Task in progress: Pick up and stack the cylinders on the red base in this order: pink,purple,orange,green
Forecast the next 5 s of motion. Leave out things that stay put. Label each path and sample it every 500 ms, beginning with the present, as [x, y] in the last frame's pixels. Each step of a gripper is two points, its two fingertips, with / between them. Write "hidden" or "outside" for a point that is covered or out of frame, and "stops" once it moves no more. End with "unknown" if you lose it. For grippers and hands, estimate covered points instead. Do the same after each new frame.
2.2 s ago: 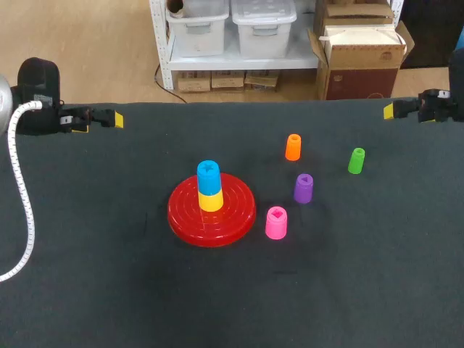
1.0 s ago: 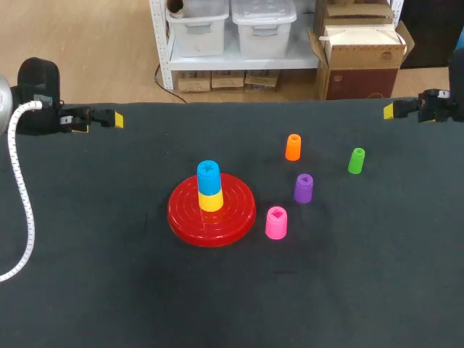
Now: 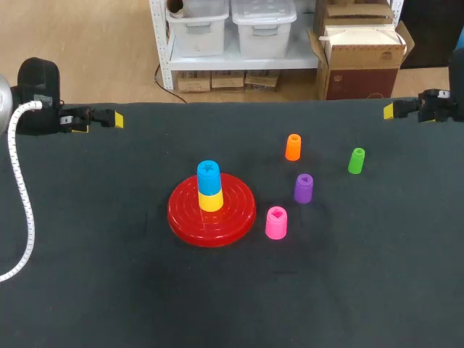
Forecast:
left gripper: [123, 122]/[88, 129] [123, 122]/[88, 129] [126, 131]/[96, 123] [121, 147]/[106, 123] [123, 153]/[116, 123] [126, 155]/[120, 125] stops
right gripper: [385, 113]/[420, 118] [385, 113]/[420, 118] [385, 113]/[420, 118] [385, 113]/[420, 118] [385, 113]/[420, 118] [385, 113]/[420, 118] [385, 113]/[420, 118] [369, 123]/[402, 123] [329, 146]/[358, 137] [289, 170]/[313, 150] [280, 201]/[295, 172]

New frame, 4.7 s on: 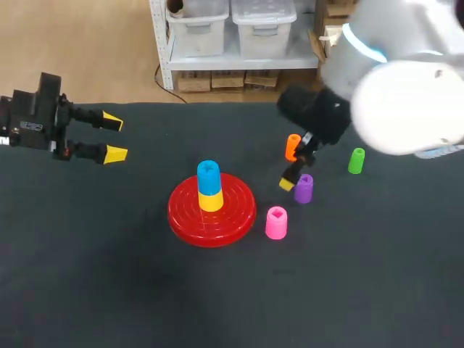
pink cylinder: [276, 223] [276, 223] [276, 223] [276, 223] [276, 223] [274, 209] [262, 157] [236, 138] [215, 150] [210, 152] [207, 153]
right gripper: [284, 188]/[304, 162] [277, 210]/[289, 179] [273, 224]/[281, 191] [274, 224]/[282, 196] [275, 225]/[280, 205] [275, 208]/[278, 195] [268, 156]/[268, 144] [242, 136]/[241, 125] [218, 146]/[217, 134] [213, 149]/[211, 136] [210, 148]/[208, 136]

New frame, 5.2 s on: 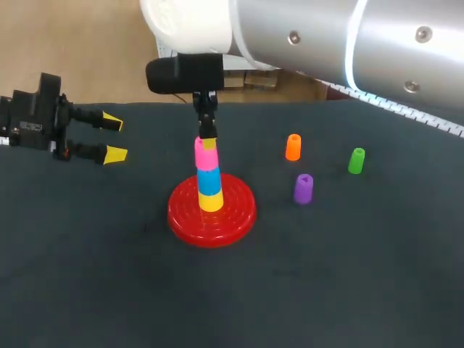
pink cylinder: [207, 153] [208, 157] stops
purple cylinder: [303, 189] [303, 189] [303, 189] [303, 189] [303, 189] [303, 189] [303, 189] [303, 189] [303, 189] [302, 186] [299, 174]
right gripper: [210, 148]/[207, 136] [211, 152]/[209, 140] [211, 157]/[209, 144] [229, 155]/[235, 139] [259, 148]/[277, 127] [287, 150]/[314, 125] [299, 183]/[328, 157] [296, 190]/[324, 166] [297, 188]/[319, 170] [297, 184]/[314, 170] [294, 170]/[309, 159]

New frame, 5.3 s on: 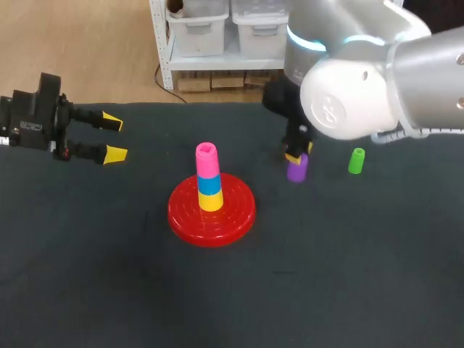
purple cylinder: [297, 167] [250, 128] [220, 128] [211, 139] [209, 140] [208, 140] stops
right gripper: [293, 162]/[306, 152] [249, 124]/[252, 113] [221, 122]/[220, 111] [212, 133]/[208, 120] [210, 133]/[207, 121] [208, 134]/[205, 121] [205, 135]/[203, 122] [214, 125]/[214, 106] [256, 113]/[266, 88] [298, 136]/[318, 110] [296, 146]/[315, 122]

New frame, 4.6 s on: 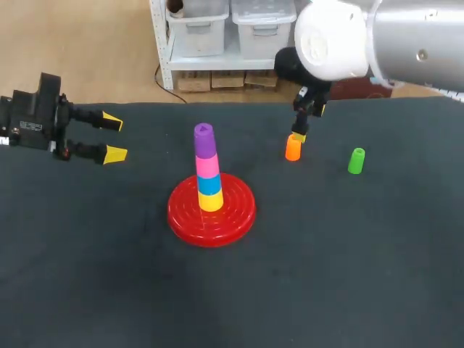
orange cylinder: [293, 147] [293, 147] [293, 147] [293, 147] [293, 147] [269, 131] [246, 115] [225, 103] [213, 107] [204, 111] [202, 112]
right gripper: [299, 141]/[318, 116] [295, 148]/[314, 123] [293, 149]/[309, 128] [291, 147]/[305, 131] [290, 145]/[301, 134] [270, 127]/[274, 116] [250, 109]/[247, 98] [231, 96]/[223, 85] [218, 100]/[210, 88] [208, 104]/[200, 91] [207, 104]/[198, 92]

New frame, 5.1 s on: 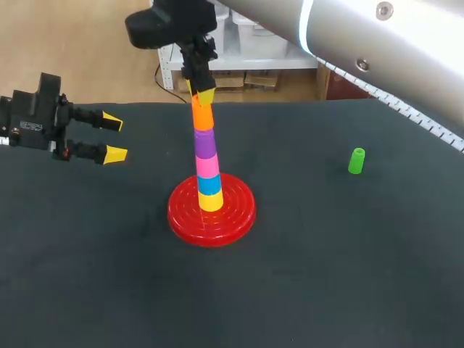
orange cylinder: [202, 112] [204, 120] [204, 121] [206, 122] [207, 123] [205, 121] stops
right gripper: [207, 104]/[198, 92] [207, 111]/[199, 99] [207, 113]/[200, 101] [210, 114]/[203, 102] [211, 115]/[204, 102] [210, 118]/[203, 97] [223, 119]/[219, 87] [292, 105]/[299, 79] [342, 140]/[366, 119] [344, 153]/[372, 134] [344, 160]/[376, 143]

